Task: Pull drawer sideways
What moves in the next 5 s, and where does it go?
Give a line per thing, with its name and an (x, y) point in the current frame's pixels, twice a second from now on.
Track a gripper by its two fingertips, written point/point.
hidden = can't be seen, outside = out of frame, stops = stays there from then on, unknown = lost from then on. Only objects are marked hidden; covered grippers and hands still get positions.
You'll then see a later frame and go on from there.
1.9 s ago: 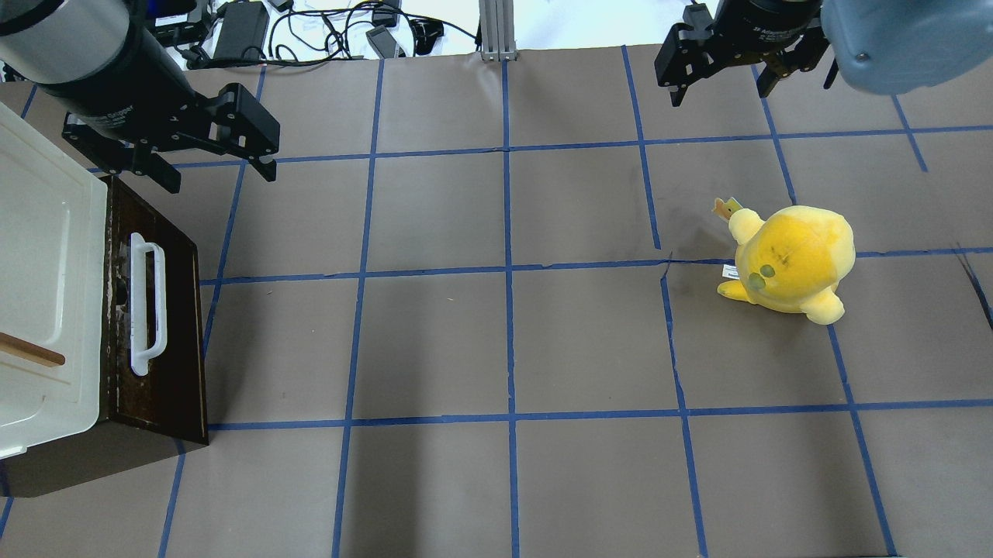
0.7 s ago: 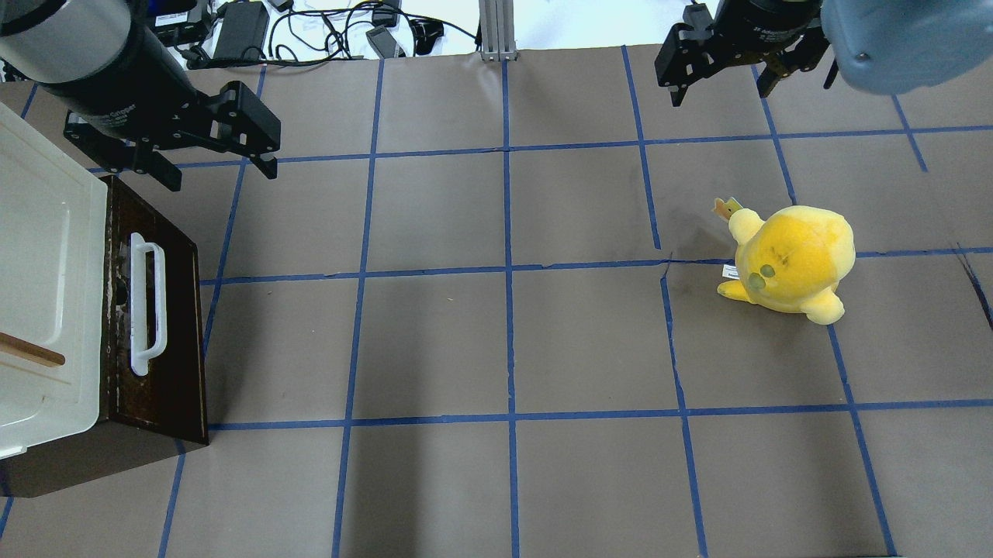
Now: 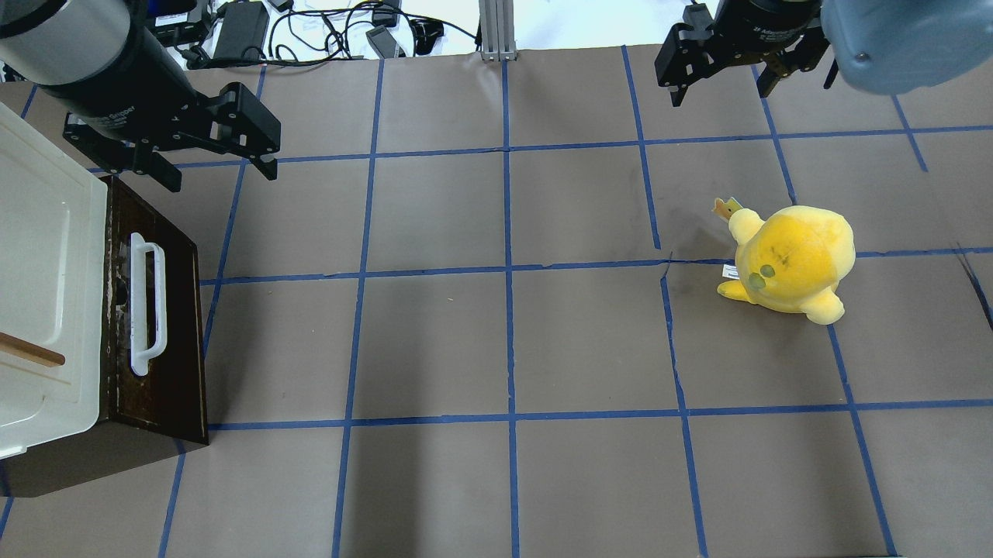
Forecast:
robot's left gripper: (184, 184)/(272, 172) (181, 192)/(267, 178) (156, 270)/(242, 270) (158, 275)/(232, 293) (162, 267)/(222, 298) (161, 267)/(212, 303) (135, 267)/(186, 306) (133, 277)/(174, 307) (143, 290)/(160, 302) stops

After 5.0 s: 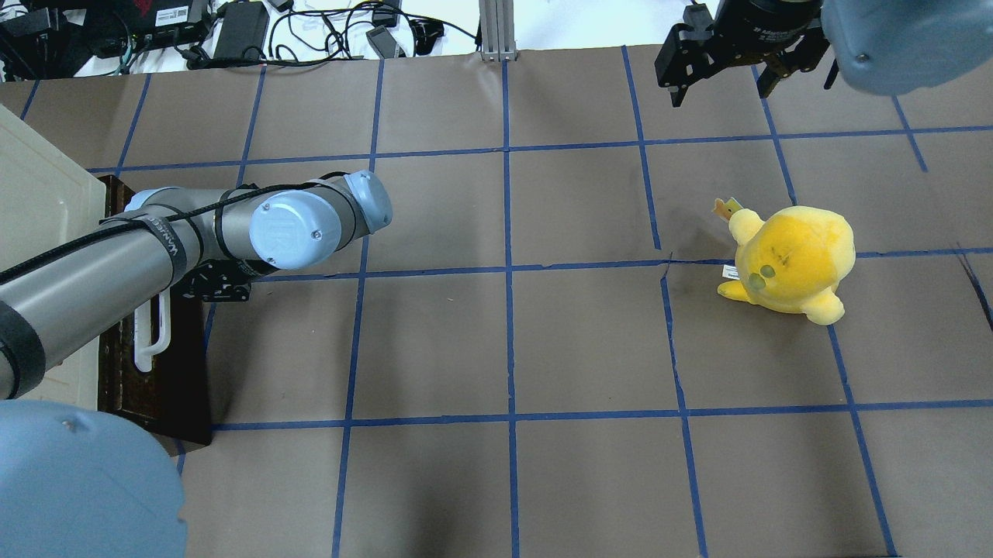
dark wooden drawer with white handle: (87, 302) (91, 301) (99, 299) (111, 299) (125, 299) (136, 299) (143, 298) (147, 296) (156, 296) (164, 296) (170, 297)
robot's left gripper: (148, 286)/(161, 295) (152, 286)/(165, 295) (159, 283)/(172, 292) (173, 277)/(185, 286) (188, 274)/(199, 283) (199, 272)/(211, 282) (204, 271)/(215, 281) (209, 266)/(220, 275) (220, 265)/(231, 275) (230, 265)/(240, 275) (227, 260)/(244, 276)

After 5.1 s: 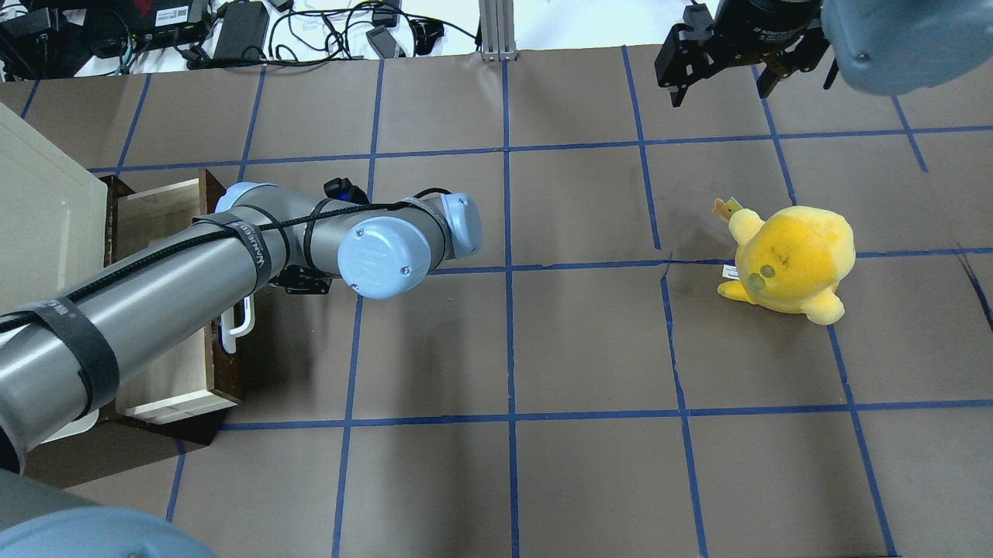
robot's left gripper: (222, 253)/(247, 276) (220, 225)/(277, 258) (234, 219)/(314, 232) (221, 228)/(311, 222) (220, 211)/(305, 196) (205, 205)/(292, 190) (197, 203)/(284, 188) (196, 202)/(283, 189) (197, 203)/(284, 190) (226, 206)/(309, 198) (236, 203)/(317, 196)

